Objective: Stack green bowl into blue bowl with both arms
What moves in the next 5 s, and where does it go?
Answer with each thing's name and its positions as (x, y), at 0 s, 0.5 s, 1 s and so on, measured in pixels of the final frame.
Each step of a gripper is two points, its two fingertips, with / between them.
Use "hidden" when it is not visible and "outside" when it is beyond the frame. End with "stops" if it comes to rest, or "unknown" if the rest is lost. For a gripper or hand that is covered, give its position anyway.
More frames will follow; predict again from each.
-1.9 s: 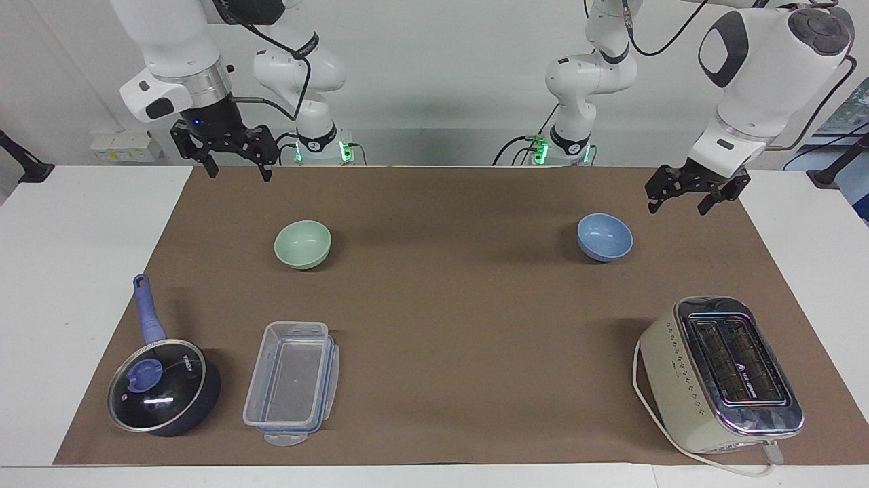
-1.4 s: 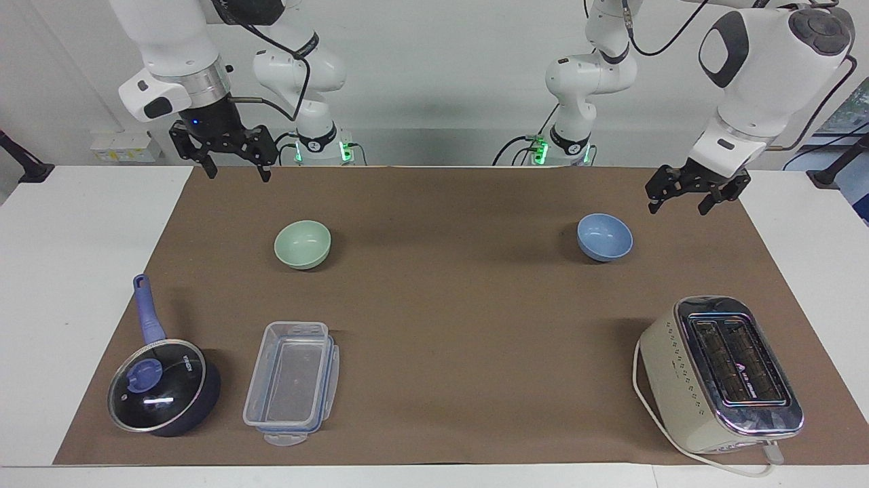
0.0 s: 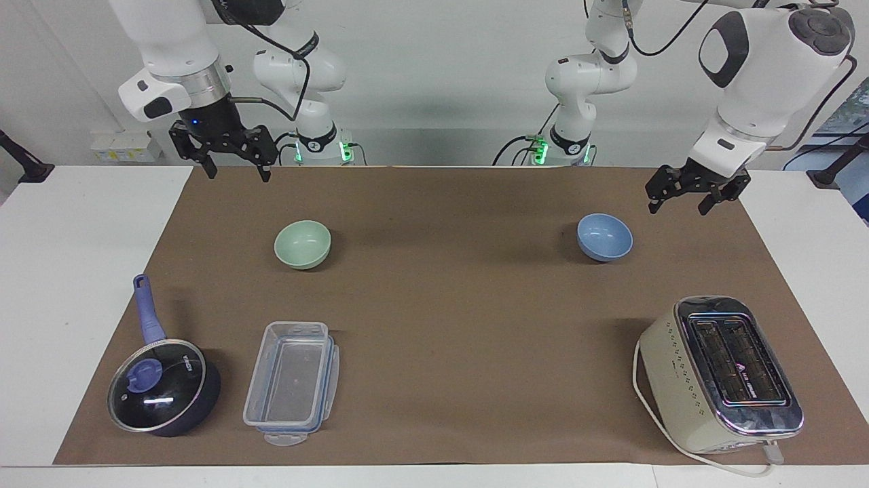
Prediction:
blue bowl: (604, 237) (604, 237) (604, 237) (604, 237) (604, 237) (600, 237) (597, 240) (608, 225) (579, 214) (506, 233) (474, 245)
robot's left gripper: (657, 209)/(703, 209) (656, 209)/(703, 209) (655, 217)/(699, 216) (638, 228)/(678, 227) (614, 245)/(649, 244) (607, 250)/(631, 249) (617, 250)/(620, 250) (633, 234)/(636, 234) (607, 224)/(611, 224) (532, 244)/(536, 244) (494, 254)/(497, 255)

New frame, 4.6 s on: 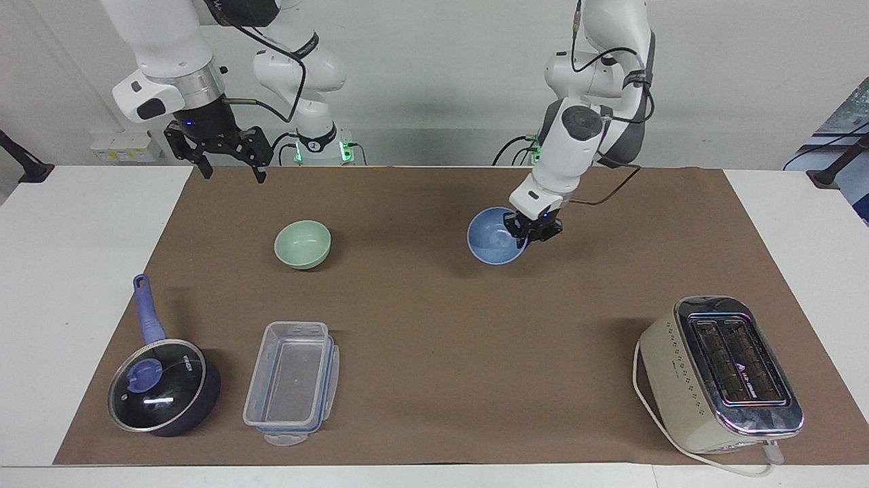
blue bowl: (497, 236) (471, 247) stops
green bowl: (303, 244) (303, 244) (303, 244) (303, 244) (303, 244) (303, 244) (303, 244) (303, 244) (303, 244) (305, 244) (321, 237)
robot's left gripper: (523, 246)/(526, 247) (493, 255)/(497, 255) (481, 252)/(512, 253) (514, 236)/(553, 235) (568, 222)/(612, 221) (648, 218)/(694, 218) (661, 207)/(706, 208) stops
robot's right gripper: (210, 174)/(260, 178) (210, 174)/(259, 178) (210, 174)/(259, 178) (210, 174)/(259, 178) (210, 174)/(259, 179) (225, 194)/(271, 198) (253, 228)/(292, 232) (257, 240)/(292, 244) (263, 243)/(296, 245) (279, 246)/(284, 246) (287, 238)/(289, 238)

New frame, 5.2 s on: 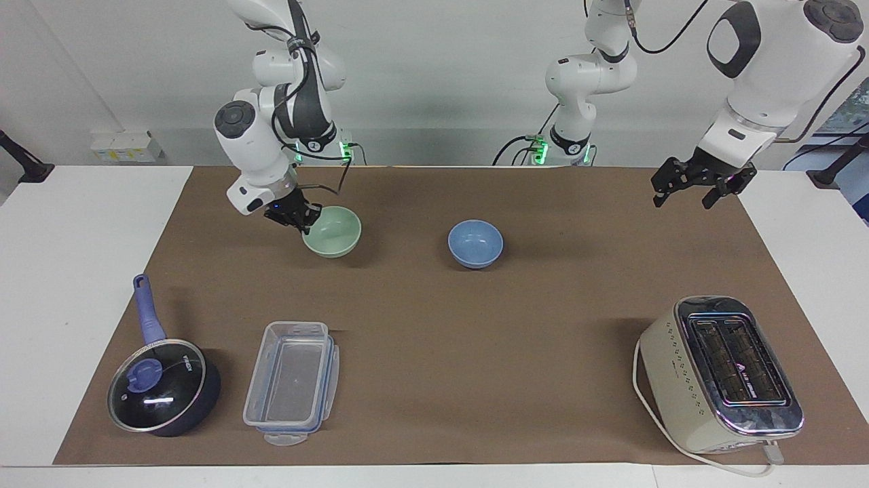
green bowl: (331, 232) (412, 215) (461, 222) (476, 231) (477, 233) stops
robot's right gripper: (306, 232)/(308, 232) (387, 215)/(389, 215) (436, 220)/(438, 220) (449, 233)/(451, 233) (450, 234)/(451, 234) (449, 235)/(451, 235) (442, 236)/(460, 235) (373, 222)/(413, 222) (250, 196)/(296, 200) (213, 173)/(264, 181) (219, 173)/(268, 180)

